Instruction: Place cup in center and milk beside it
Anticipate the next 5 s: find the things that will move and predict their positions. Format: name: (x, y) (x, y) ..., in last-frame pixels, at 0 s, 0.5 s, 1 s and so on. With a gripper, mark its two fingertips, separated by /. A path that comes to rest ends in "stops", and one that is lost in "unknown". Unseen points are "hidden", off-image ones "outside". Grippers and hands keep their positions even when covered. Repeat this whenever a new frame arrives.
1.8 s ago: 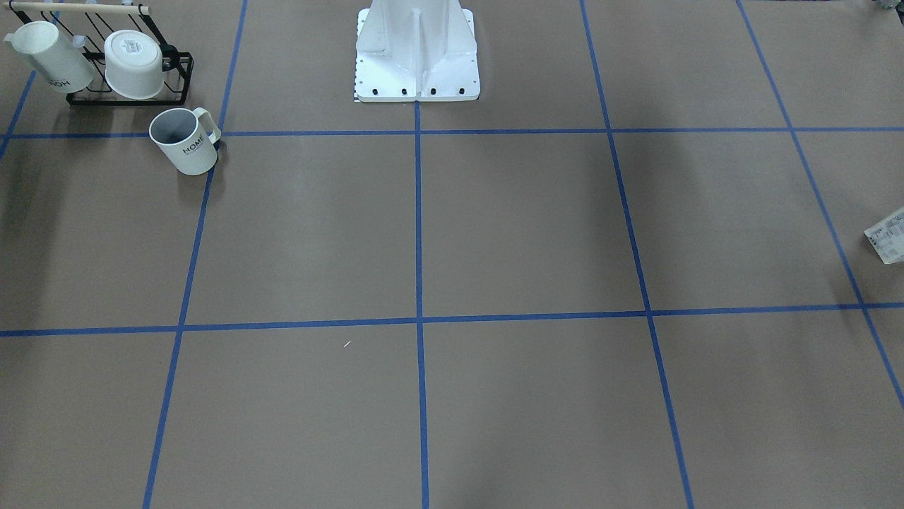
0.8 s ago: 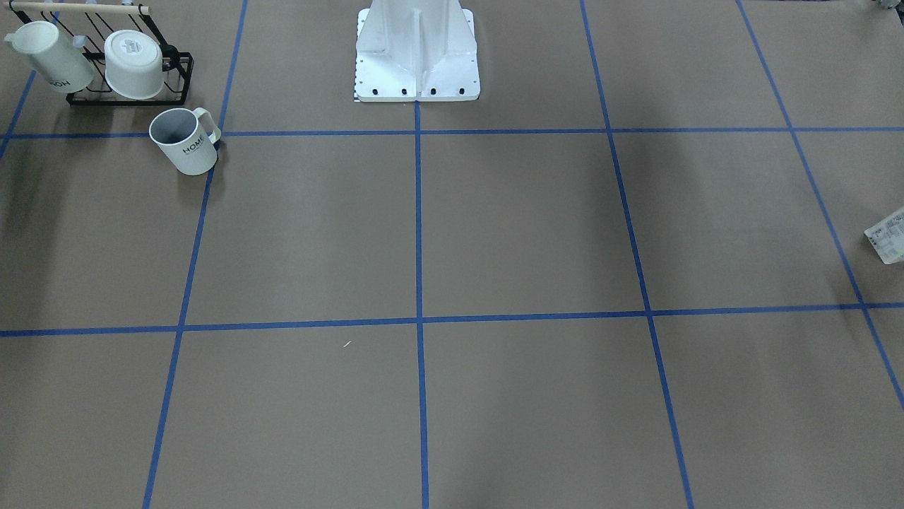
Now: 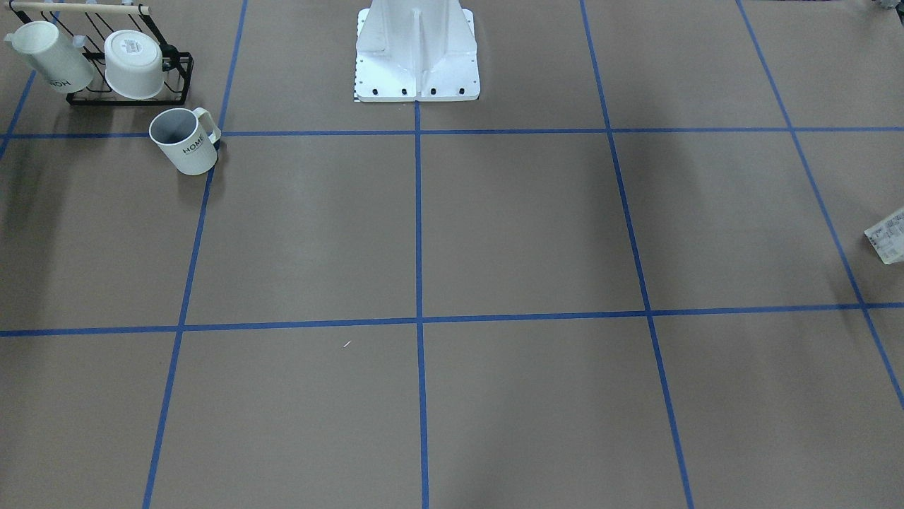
white mug with HOME lettering: (185, 141) (185, 141) (185, 141) (185, 141) (185, 141) (185, 141) (185, 141) (185, 141) (190, 130) (212, 154) (255, 191)
robot's right gripper: outside outside outside (112, 182)/(65, 210) (141, 154)/(93, 179) (157, 136)/(110, 159) (170, 127)/(128, 151) (176, 136)/(138, 159) (171, 137)/(165, 142) (171, 149)/(169, 150) (220, 194)/(218, 195)

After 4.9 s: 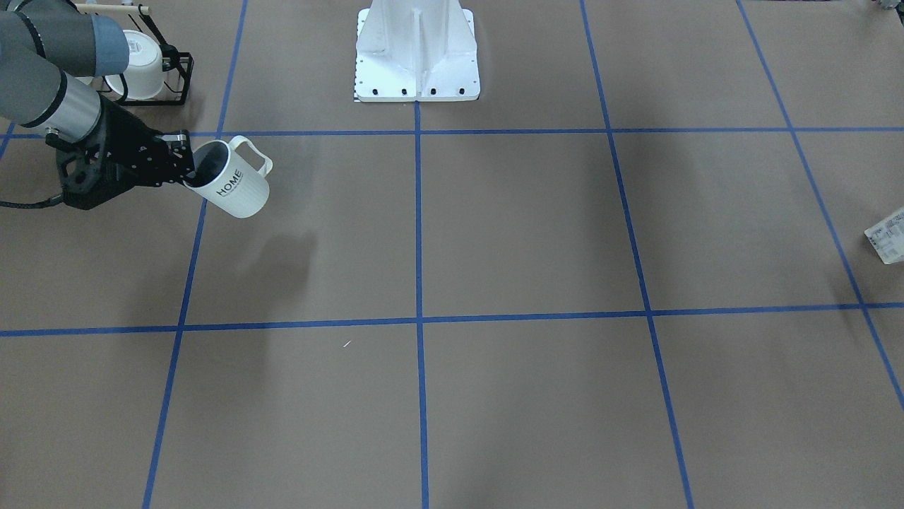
white mug with HOME lettering: (232, 178) (345, 240) (397, 273) (408, 289) (410, 296) (407, 300) stops
robot's right gripper: (203, 184)/(201, 185) (311, 239)/(308, 240) (377, 287)/(374, 288) (384, 292)/(382, 293) (396, 294)/(358, 302) (353, 300)/(290, 310) (334, 298)/(271, 307) stops

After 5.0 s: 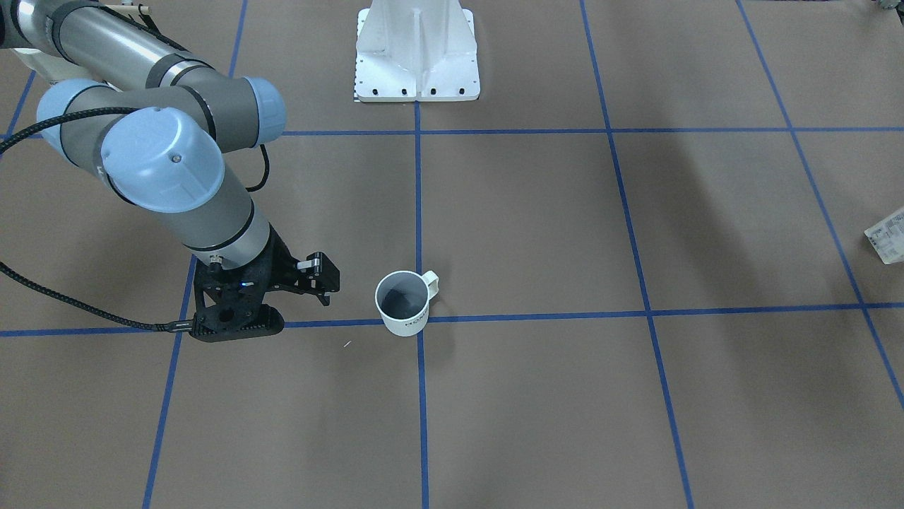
blue and white milk carton: (891, 236) (891, 236) (891, 236) (891, 236) (893, 232) (893, 235) (869, 258) (711, 273) (590, 281) (510, 284) (466, 282)
robot's left gripper: outside outside outside outside outside outside outside (744, 259)/(714, 265) (580, 268)/(552, 274) (509, 277)/(481, 282) (482, 274)/(455, 278)
robot's right gripper: (327, 299)/(266, 306) (325, 297)/(263, 305) (323, 297)/(262, 305) (322, 294)/(261, 302) (320, 293)/(259, 301) (318, 290)/(257, 298) (307, 278)/(246, 287) (281, 282)/(219, 288) (164, 306)/(98, 309) (29, 302)/outside outside

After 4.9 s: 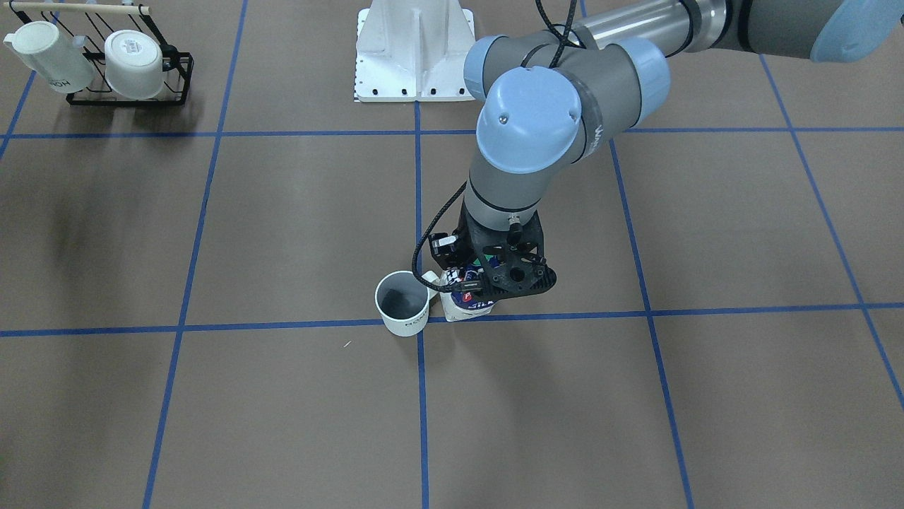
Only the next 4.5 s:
robot's left gripper: (486, 274)/(459, 278) (473, 277)/(446, 280) (496, 269)/(439, 276) (626, 243)/(563, 243) (849, 238)/(782, 236) outside outside outside outside outside

